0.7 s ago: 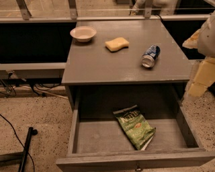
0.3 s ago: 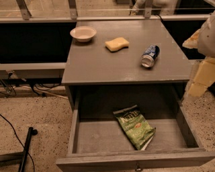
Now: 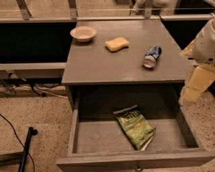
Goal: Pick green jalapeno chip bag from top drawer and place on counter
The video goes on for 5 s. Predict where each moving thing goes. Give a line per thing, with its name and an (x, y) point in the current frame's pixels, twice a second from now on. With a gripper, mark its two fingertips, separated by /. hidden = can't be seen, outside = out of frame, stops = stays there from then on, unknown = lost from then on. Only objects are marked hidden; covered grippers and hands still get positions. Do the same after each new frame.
green jalapeno chip bag: (135, 127) (135, 127) (135, 127) (135, 127) (135, 127) (135, 127) (135, 127) (135, 127) (135, 127) (137, 127) (141, 125)
robot gripper: (182, 105)/(182, 93) (169, 125)/(171, 112) (164, 135)/(167, 121) (161, 135)/(165, 122) (157, 129)/(161, 119) (148, 127)/(151, 118) (142, 127)/(146, 118) (137, 128)/(141, 120) (137, 127)/(140, 121) (140, 124)/(142, 120) (145, 120)/(146, 118)

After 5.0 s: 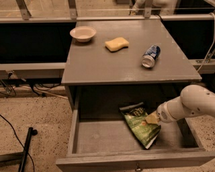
green jalapeno chip bag: (141, 125) (143, 115) (145, 109) (147, 105) (148, 93) (149, 78) (141, 64) (130, 54) (121, 49) (111, 53) (109, 57)
robot gripper: (145, 120)/(146, 118) (148, 112)/(150, 110) (151, 108)/(153, 105) (155, 105)/(157, 100) (156, 92)/(158, 88) (155, 75)/(157, 71) (145, 59)/(147, 57) (133, 48)/(135, 47) (122, 44)/(125, 42) (114, 47)/(117, 45) (109, 52)/(112, 48)

